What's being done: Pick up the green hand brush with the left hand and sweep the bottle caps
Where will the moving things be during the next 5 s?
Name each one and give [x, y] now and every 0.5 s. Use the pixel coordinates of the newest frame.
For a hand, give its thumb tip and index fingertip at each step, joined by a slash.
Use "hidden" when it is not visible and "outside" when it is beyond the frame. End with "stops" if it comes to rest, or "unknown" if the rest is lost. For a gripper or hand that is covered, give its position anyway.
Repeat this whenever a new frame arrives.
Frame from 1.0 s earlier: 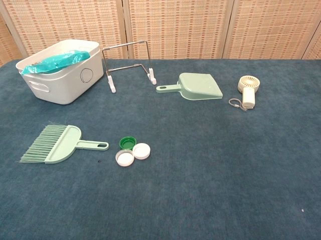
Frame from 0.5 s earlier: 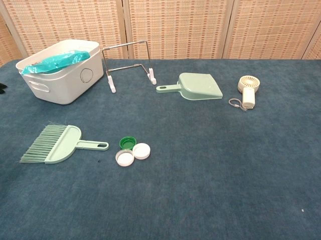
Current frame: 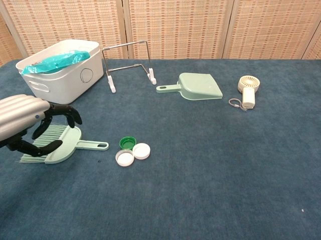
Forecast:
green hand brush: [61, 145] [61, 145] [61, 145] [60, 145] [59, 146] [64, 144] [78, 125] [99, 132] [121, 139] [158, 145] [169, 139]
green bottle cap: [128, 143] [128, 143] [128, 143] [128, 143] [128, 143] [128, 143] [128, 143] [128, 143] [128, 143] [160, 145] [174, 143]
white bottle cap: [141, 151] [141, 151] [141, 151] [141, 151] [141, 151] [141, 151] [141, 151] [141, 151] [141, 151] [169, 157] [172, 158]
white bottle cap: [125, 158] [125, 158] [125, 158] [125, 158] [125, 158] [125, 158] [125, 158] [125, 158] [125, 158] [153, 166] [167, 173]
left robot hand: [61, 143]/[81, 123] [80, 149]/[97, 131] [91, 153]/[105, 136] [91, 152]/[99, 141] [89, 151]/[95, 141] [93, 143]/[98, 131] [97, 110]/[99, 101] [113, 114]/[115, 104] [138, 121]/[140, 111] [177, 127]/[179, 116] [191, 121]/[193, 109]

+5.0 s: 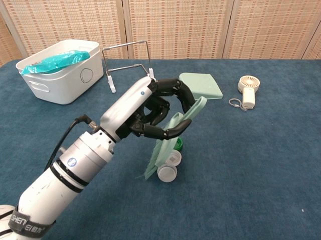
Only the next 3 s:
green hand brush: [169, 139] [160, 139] [164, 142] [135, 128] [82, 112] [60, 132] [57, 146]
left robot hand: [191, 121]/[193, 109] [181, 122]/[184, 112] [185, 124]/[188, 113] [153, 109]/[155, 98] [99, 99]/[101, 89] [83, 129]/[92, 116] [84, 148]/[99, 130]

